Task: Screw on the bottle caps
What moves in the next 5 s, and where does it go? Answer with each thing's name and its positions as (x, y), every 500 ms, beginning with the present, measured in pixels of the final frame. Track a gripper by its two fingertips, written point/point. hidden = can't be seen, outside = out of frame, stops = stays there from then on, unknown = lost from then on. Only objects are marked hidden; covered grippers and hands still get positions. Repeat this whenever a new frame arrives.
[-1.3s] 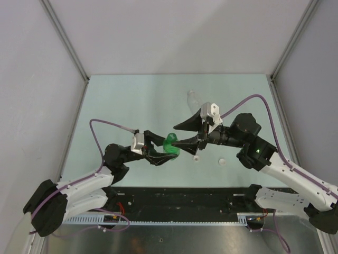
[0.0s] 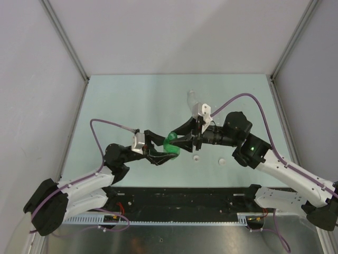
robot's left gripper: (176, 141)/(177, 152) (176, 139)/(178, 150) (176, 138)/(178, 149) (177, 141)/(178, 153) (177, 141)/(178, 152) (176, 138)/(178, 149) (176, 138)/(178, 149) (178, 144)/(179, 155) (178, 142)/(179, 154) (177, 141)/(178, 152) (174, 135)/(177, 145)
robot's right gripper: (169, 142)/(171, 133) (171, 145)/(174, 133) (174, 156)/(177, 137) (172, 152)/(178, 129) (171, 155)/(174, 132) (176, 159)/(177, 136) (179, 160)/(182, 136) (172, 149)/(176, 126) (171, 158)/(170, 134) (173, 158)/(173, 133) (179, 177)/(174, 152)

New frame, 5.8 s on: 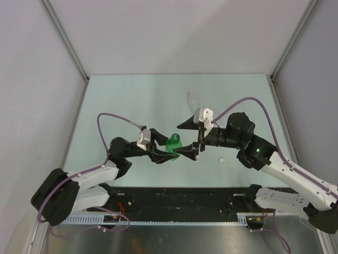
green bottle: (174, 146) (173, 145) (173, 144) (172, 140) (170, 127) (169, 122) (171, 122) (174, 122) hidden hidden hidden
robot's left gripper: (178, 143)/(178, 154) (178, 144)/(178, 155) (178, 144)/(178, 156) (176, 137)/(178, 148) (170, 123)/(177, 131) (166, 121)/(175, 127) (164, 123)/(173, 129) (163, 120)/(177, 128) (161, 118)/(178, 126) (160, 126)/(176, 129) (159, 126)/(176, 129)
robot's right gripper: (173, 149)/(177, 127) (172, 149)/(173, 133) (172, 143)/(172, 135) (169, 134)/(171, 127) (170, 115)/(176, 112) (172, 110)/(178, 110) (171, 111)/(177, 112) (169, 110)/(175, 109) (211, 93)/(217, 93) (256, 101)/(261, 104) (252, 107)/(266, 114)

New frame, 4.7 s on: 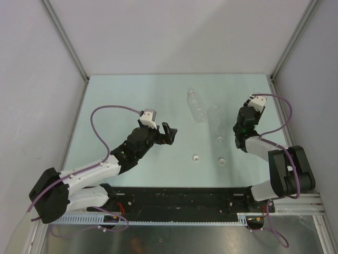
white cap with blue top: (222, 161) (222, 161) (222, 161) (222, 161) (222, 161) (222, 161) (207, 142) (200, 141) (192, 141) (186, 142) (184, 142)
robot's left gripper: (160, 126)/(176, 129) (159, 126)/(176, 129) (156, 128)/(172, 131) (157, 132)/(173, 134) (159, 133)/(174, 136) (161, 134)/(176, 137) (172, 135)/(184, 140) (184, 135)/(189, 141) (186, 139)/(187, 145) (186, 142)/(186, 145) (186, 143)/(186, 146)
robot's right gripper: (255, 107)/(260, 109) (254, 105)/(271, 114) (223, 103)/(244, 106) (218, 149)/(234, 152) (223, 161)/(230, 164) (225, 162)/(225, 162) (210, 140)/(210, 140) (191, 141)/(191, 141) (187, 140)/(187, 140) stops

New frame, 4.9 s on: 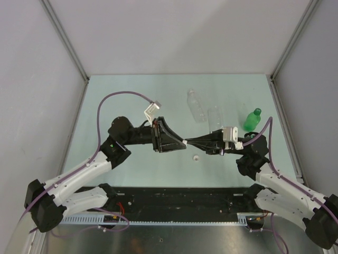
wide clear bottle: (216, 123) (216, 123) (216, 123) (216, 123) (216, 123) (216, 123) (216, 123) (218, 121) (219, 118) (221, 115) (218, 112)
white cap with blue top: (185, 142) (181, 140) (174, 133) (170, 132) (164, 128) (164, 128) (164, 128) (165, 128) (166, 128) (167, 125) (167, 123)
robot's left gripper: (186, 143)/(186, 146) (181, 139)/(182, 141) (173, 133)/(175, 134) (169, 134)/(172, 135) (161, 128)/(165, 130) (161, 127)/(165, 129) (161, 128)/(165, 129) (162, 128)/(166, 129) (163, 127)/(167, 129) (165, 125)/(169, 127) (166, 123)/(170, 125)
robot's right gripper: (185, 139)/(185, 139) (188, 138)/(198, 117) (218, 92)/(235, 93) (219, 110)/(226, 91) (224, 121)/(217, 105) (223, 134)/(214, 119) (221, 134)/(212, 120) (226, 132)/(218, 117) (228, 127)/(221, 112) (230, 119)/(224, 107) (227, 114)/(224, 107)

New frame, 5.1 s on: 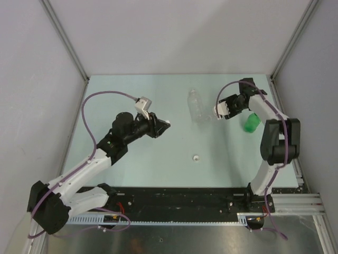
wide clear bottle: (218, 112) (208, 118) (198, 123) (193, 132) (192, 137) (194, 138) (196, 137) (195, 141) (194, 146) (194, 144) (196, 140)
white cap with blue top: (167, 122) (169, 124) (170, 125) (173, 127) (175, 131) (179, 131) (183, 129) (183, 135) (181, 140) (181, 138) (186, 133)
robot's left gripper: (165, 122)/(169, 124) (160, 119)/(164, 122) (166, 121)/(169, 126) (174, 124)/(175, 130) (176, 129)/(176, 135) (179, 129)/(179, 135) (183, 128)/(183, 134) (185, 133)/(184, 140) (185, 139)/(183, 146) (189, 135)/(181, 156) (188, 132)/(181, 154)
robot's right gripper: (229, 111)/(225, 103) (208, 97)/(210, 87) (203, 128)/(209, 120) (200, 140)/(206, 132) (198, 146)/(203, 137) (199, 145)/(204, 136) (201, 144)/(206, 135) (198, 149)/(203, 140) (196, 155)/(200, 145) (190, 149)/(193, 139) (192, 147)/(196, 137)

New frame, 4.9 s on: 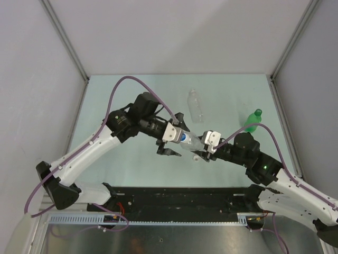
wide clear bottle: (194, 143) (201, 130) (203, 117) (203, 113) (203, 112) (203, 113) (204, 115) (202, 130) (200, 146) (206, 141) (206, 136)
white cap with blue top: (183, 138) (193, 119) (200, 105) (202, 99) hidden hidden hidden hidden (200, 140) (208, 130) (207, 125)
robot's left gripper: (189, 132)/(181, 155) (175, 117)/(183, 136) (167, 93)/(183, 101) (186, 93)/(204, 98) (194, 93)/(208, 97) (199, 96)/(206, 98) (204, 99)/(209, 102) (205, 116)/(207, 124) (204, 137)/(203, 145) (211, 128)/(211, 135) (208, 122)/(210, 128)
robot's right gripper: (191, 149)/(195, 138) (197, 140)/(203, 131) (204, 128)/(213, 123) (201, 123)/(210, 119) (200, 123)/(209, 119) (200, 123)/(209, 119) (200, 125)/(208, 120) (195, 141)/(200, 132) (194, 156)/(195, 145) (196, 148)/(200, 138) (199, 143)/(204, 135)

